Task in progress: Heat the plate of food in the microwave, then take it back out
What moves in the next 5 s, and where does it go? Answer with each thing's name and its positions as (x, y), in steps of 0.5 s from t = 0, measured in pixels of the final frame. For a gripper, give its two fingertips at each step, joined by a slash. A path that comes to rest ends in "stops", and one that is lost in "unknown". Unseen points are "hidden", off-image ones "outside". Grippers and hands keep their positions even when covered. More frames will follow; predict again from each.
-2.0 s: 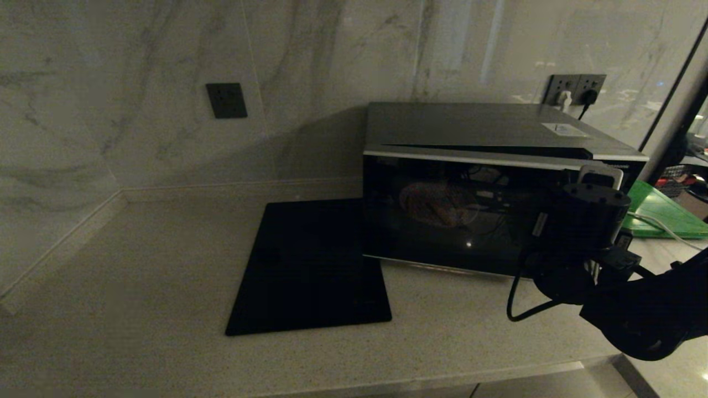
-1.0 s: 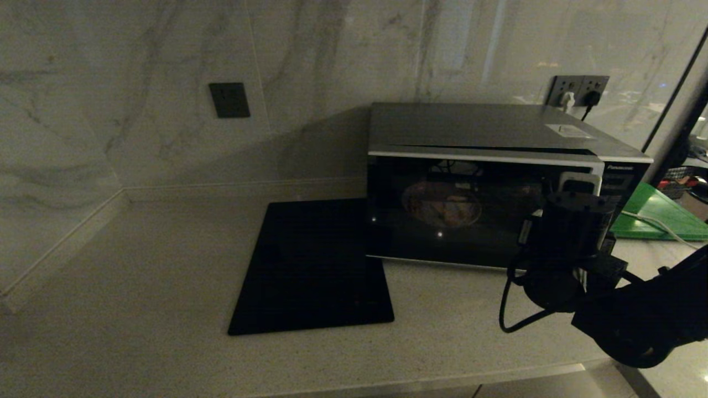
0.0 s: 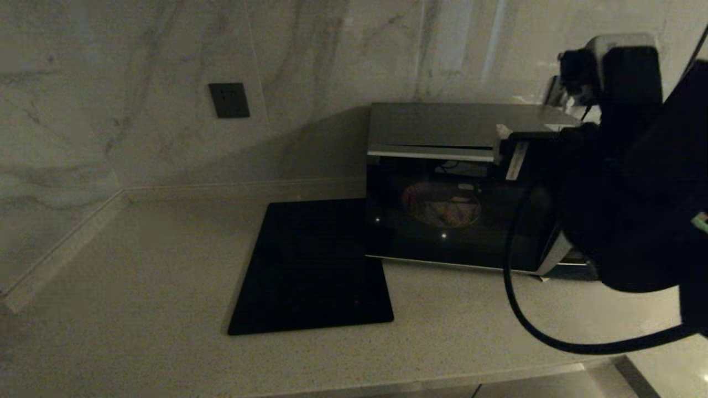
microwave door: (476, 212) (476, 212) (476, 212) (476, 212) (476, 212) (476, 212) (476, 212) (476, 212) (480, 214) (490, 238) (492, 263)
robot's right gripper: (501, 133)/(579, 133) (574, 96)/(663, 81) (589, 114)/(658, 114) (574, 111)/(639, 126) (581, 127)/(626, 132) (603, 130)/(605, 130) (589, 141)/(591, 142) (577, 152)/(579, 153) (584, 163)/(585, 163) (594, 182)/(596, 182) (579, 210)/(580, 210)

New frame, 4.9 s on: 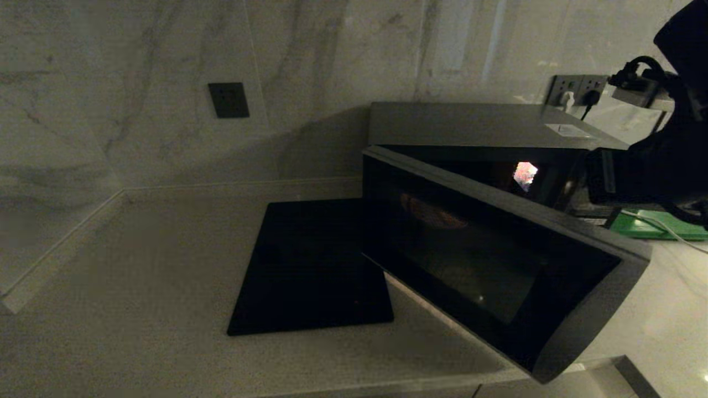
microwave door: (498, 258) (448, 288) (367, 291) (350, 292) (374, 292) (379, 292) (373, 292) stops
robot's right gripper: (577, 207)/(579, 207) (591, 218)/(593, 218) (570, 256)/(571, 256) (582, 231)/(584, 231) (512, 210)/(515, 211) (474, 210)/(507, 220) (511, 207)/(561, 212) (481, 220)/(530, 234) (467, 176)/(501, 212) (481, 184)/(511, 220) (478, 195)/(507, 231)

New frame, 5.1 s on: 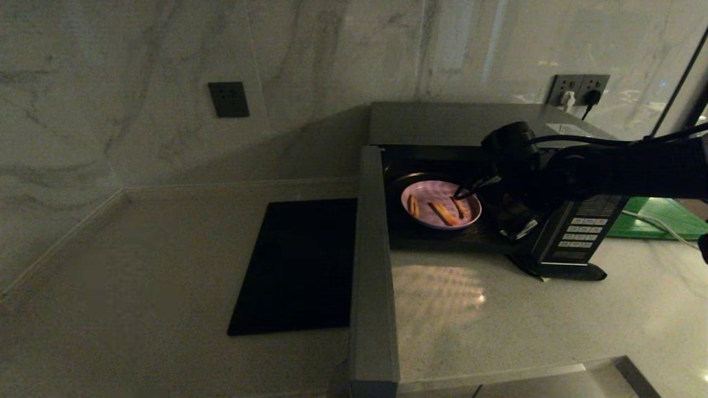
robot's right gripper: (478, 196)/(506, 232) (464, 210)/(493, 245) (456, 221)/(485, 254) (451, 231)/(481, 262) (452, 231)/(482, 263) (457, 231)/(487, 263) (461, 231)/(492, 263) (456, 222)/(486, 254) (453, 227)/(483, 258) (453, 233)/(483, 264) (459, 235)/(489, 266)

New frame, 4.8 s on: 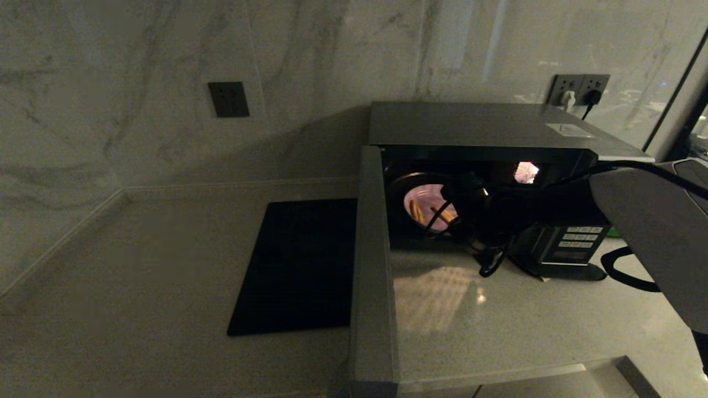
robot's right gripper: (456, 235)/(487, 266) (461, 235)/(492, 266) (459, 223)/(489, 255) (459, 216)/(485, 251) (457, 212)/(480, 249) (459, 216)/(482, 252) (457, 224)/(482, 259) (458, 232)/(477, 258) (467, 242)/(468, 243) stops

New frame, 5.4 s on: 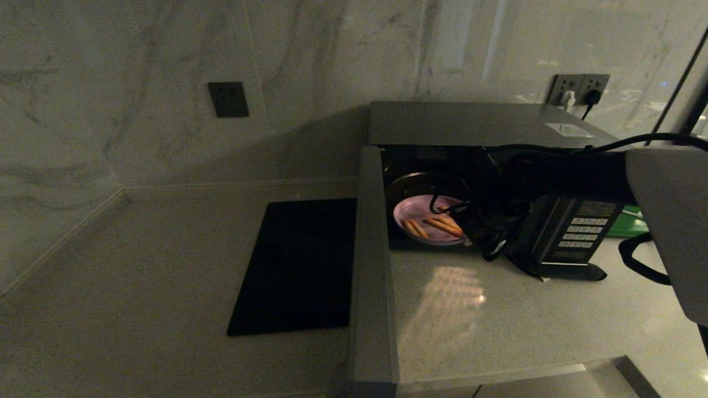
purple plate of fries: (436, 220) (443, 220) (470, 226) (513, 238) (593, 264) (673, 260) (676, 268) (679, 276) (681, 286) (681, 293) (681, 295)
robot's right gripper: (467, 243)/(468, 244) (477, 240)/(478, 241) (503, 243)/(504, 244) (567, 267)/(568, 268) (669, 302)/(671, 304) outside outside outside outside outside outside

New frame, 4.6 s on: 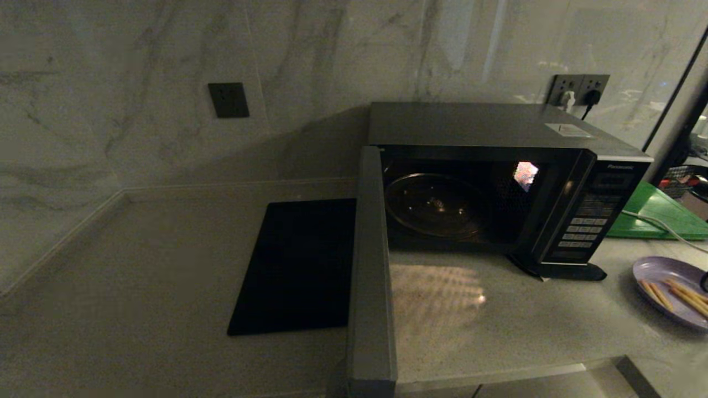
robot's right gripper: outside outside outside (682, 264)/outside outside outside (700, 222)/(701, 223) (501, 230)/(502, 230) (383, 199)/(385, 199) (332, 258)/(334, 258) (337, 288)/(339, 287)

